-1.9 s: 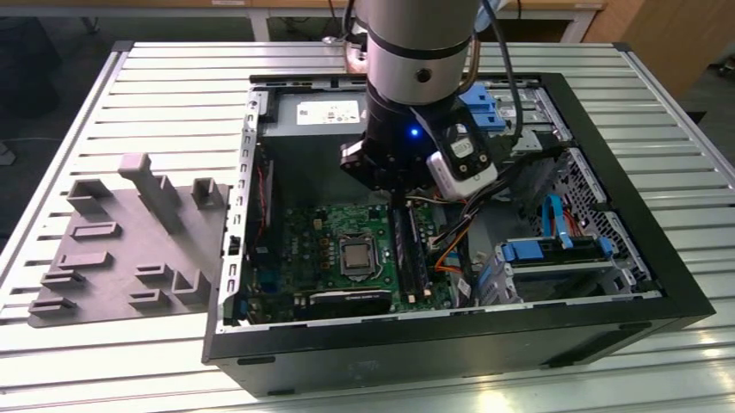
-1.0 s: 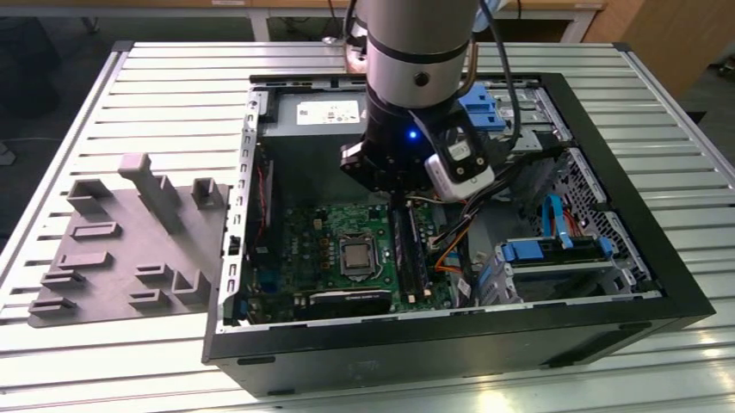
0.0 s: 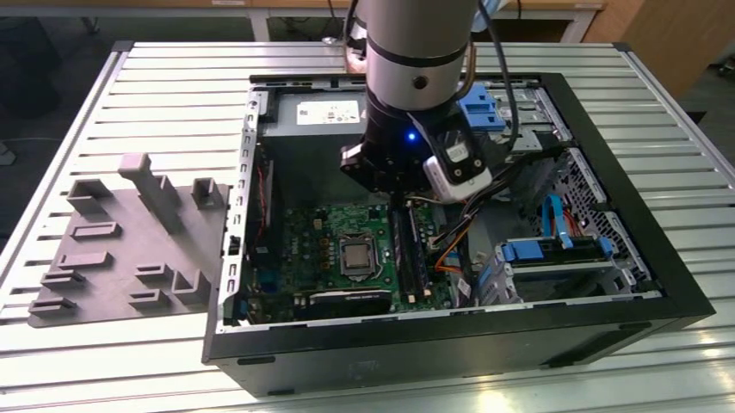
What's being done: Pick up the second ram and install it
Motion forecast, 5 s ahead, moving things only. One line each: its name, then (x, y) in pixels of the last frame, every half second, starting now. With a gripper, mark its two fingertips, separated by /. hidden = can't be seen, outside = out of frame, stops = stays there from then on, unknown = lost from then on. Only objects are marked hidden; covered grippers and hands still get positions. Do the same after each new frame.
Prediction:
gripper: (397, 208)/(396, 208) (397, 210)/(396, 210) (397, 212)/(395, 212) (398, 214)/(397, 214) (400, 215)/(399, 215) (401, 215)/(400, 215) (401, 217)/(400, 217) stops

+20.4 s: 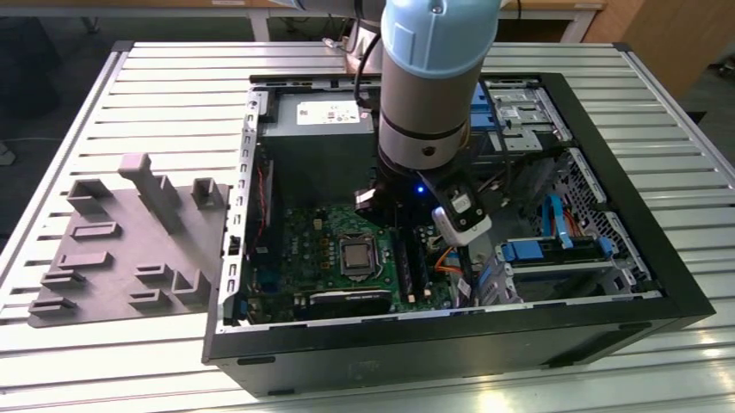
gripper: (404, 239)/(403, 239) (409, 239)/(398, 240) (409, 238)/(398, 239) (410, 234)/(399, 235) (411, 230)/(400, 231) (412, 227)/(400, 228) (412, 226)/(401, 227) (412, 226)/(401, 227) (409, 226)/(404, 226) stops

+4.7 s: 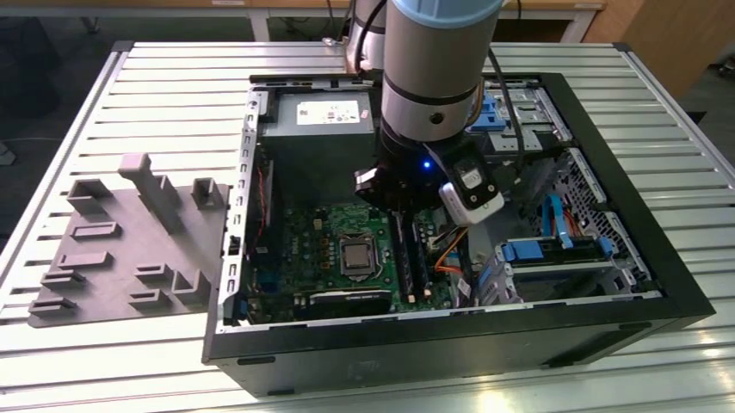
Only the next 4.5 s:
gripper: (407, 225)/(406, 225) (407, 224)/(407, 224) (407, 222)/(406, 222) (406, 220)/(406, 220) (406, 217)/(405, 217) (405, 213)/(404, 213) (404, 211)/(404, 211) (404, 208)/(404, 208) stops

